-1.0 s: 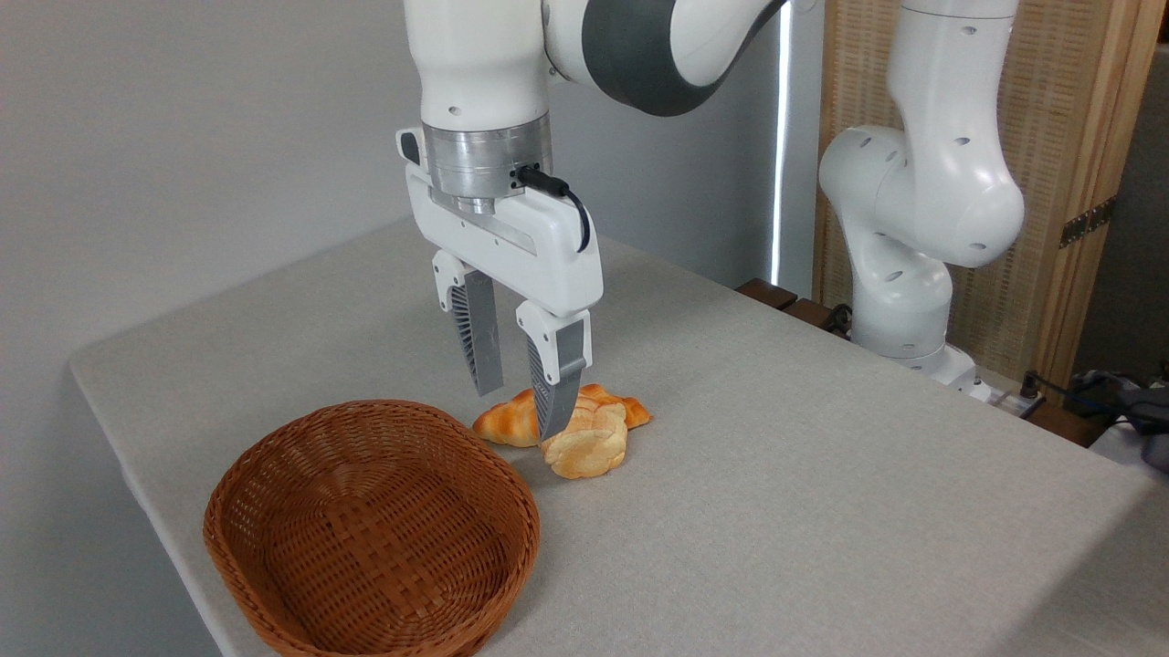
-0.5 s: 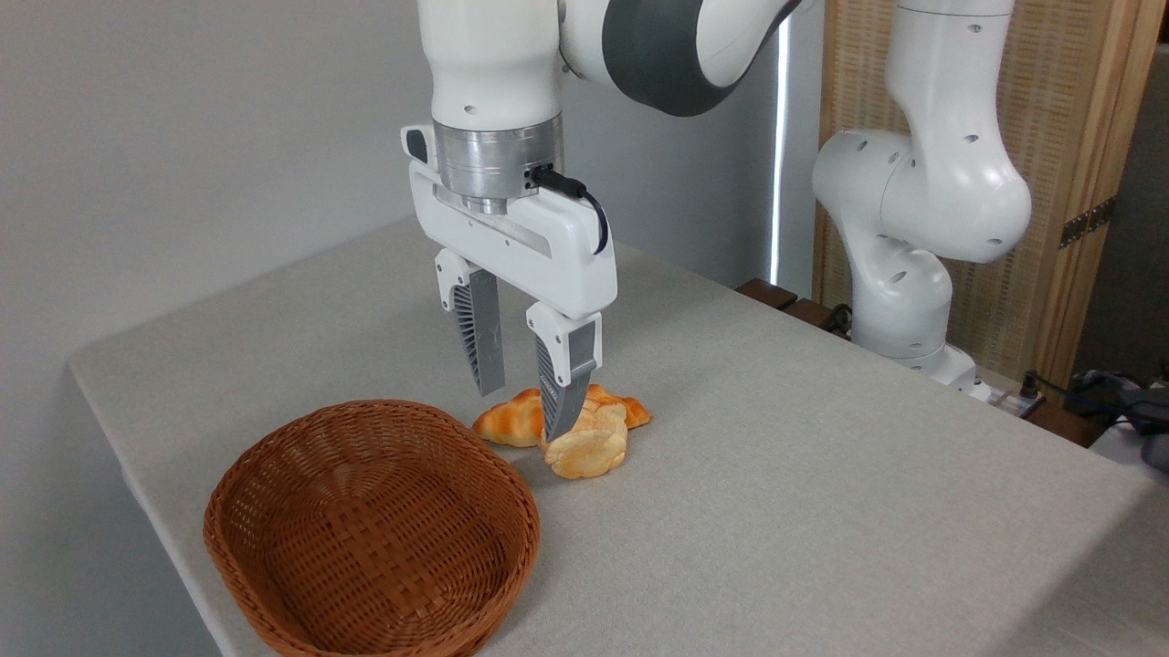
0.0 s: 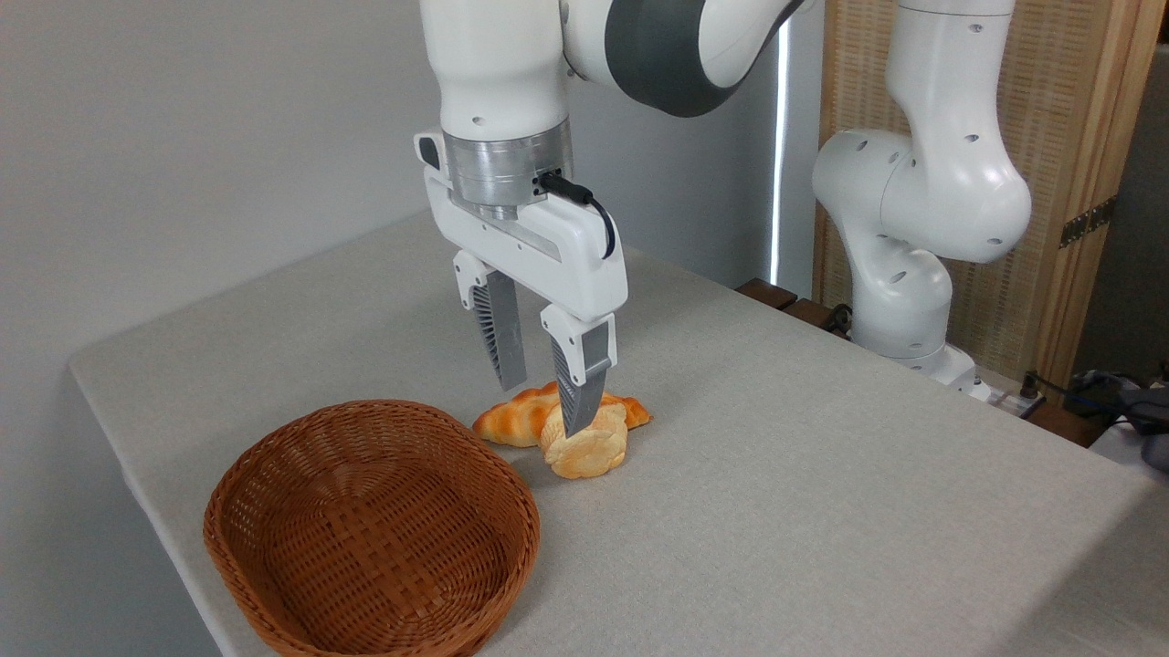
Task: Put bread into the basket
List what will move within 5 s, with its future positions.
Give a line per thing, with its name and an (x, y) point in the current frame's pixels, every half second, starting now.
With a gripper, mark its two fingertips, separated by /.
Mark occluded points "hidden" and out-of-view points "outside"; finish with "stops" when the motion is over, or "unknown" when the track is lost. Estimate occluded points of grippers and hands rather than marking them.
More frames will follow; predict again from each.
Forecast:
round pale bread roll: (584, 438) (584, 438) (584, 438) (584, 438) (584, 438) (584, 436) (586, 433) (568, 418) (507, 432) (451, 473) (446, 505)
white gripper with grey fingers: (575, 434)/(513, 387) (586, 441)/(544, 388) (597, 448)/(574, 388) (593, 456)/(580, 397) (586, 454)/(577, 414) (586, 445)/(577, 416) (592, 433)/(583, 405) (579, 416)/(564, 388) (524, 427)/(506, 398) (472, 468)/(449, 435) (471, 502)/(441, 456)

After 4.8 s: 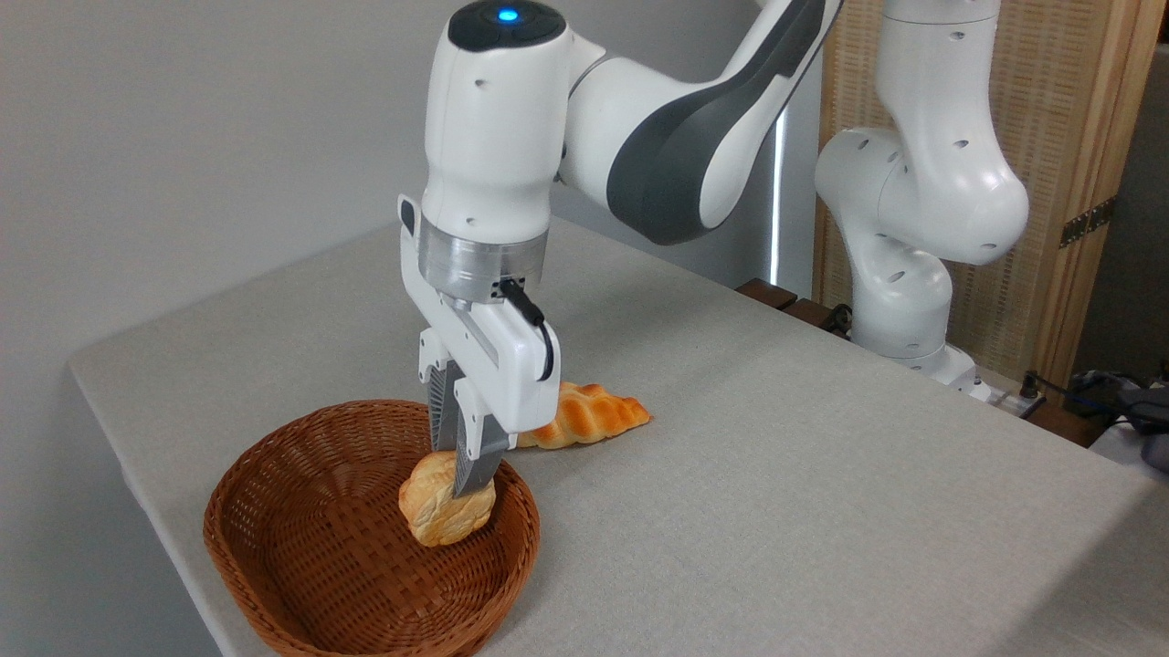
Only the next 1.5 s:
white gripper with grey fingers: (468, 493)/(446, 460) (475, 516)/(435, 451) (475, 510)/(423, 443) (513, 469)/(457, 408)

